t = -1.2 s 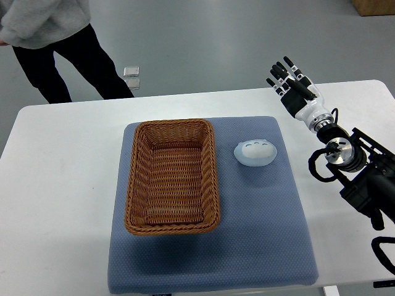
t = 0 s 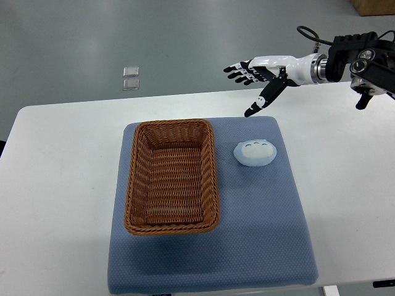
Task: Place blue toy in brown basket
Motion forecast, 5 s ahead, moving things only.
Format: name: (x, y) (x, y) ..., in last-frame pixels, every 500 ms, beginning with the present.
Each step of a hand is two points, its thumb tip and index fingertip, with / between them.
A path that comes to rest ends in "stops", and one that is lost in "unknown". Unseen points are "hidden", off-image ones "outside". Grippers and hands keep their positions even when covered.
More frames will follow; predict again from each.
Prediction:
light blue plush toy: (256, 153) (256, 153) (255, 154) (256, 149) (247, 135) (216, 138) (184, 158) (159, 173) (162, 174) stops
black and white robot hand: (246, 115)/(225, 70) (258, 151)/(227, 112) (260, 165)/(234, 137) (257, 158)/(242, 140) (246, 139)/(235, 123) (217, 142)/(204, 126) (185, 163)/(171, 146) (162, 180)/(144, 160) (171, 170)/(140, 136) (185, 111)/(158, 67) (272, 93)/(240, 53)

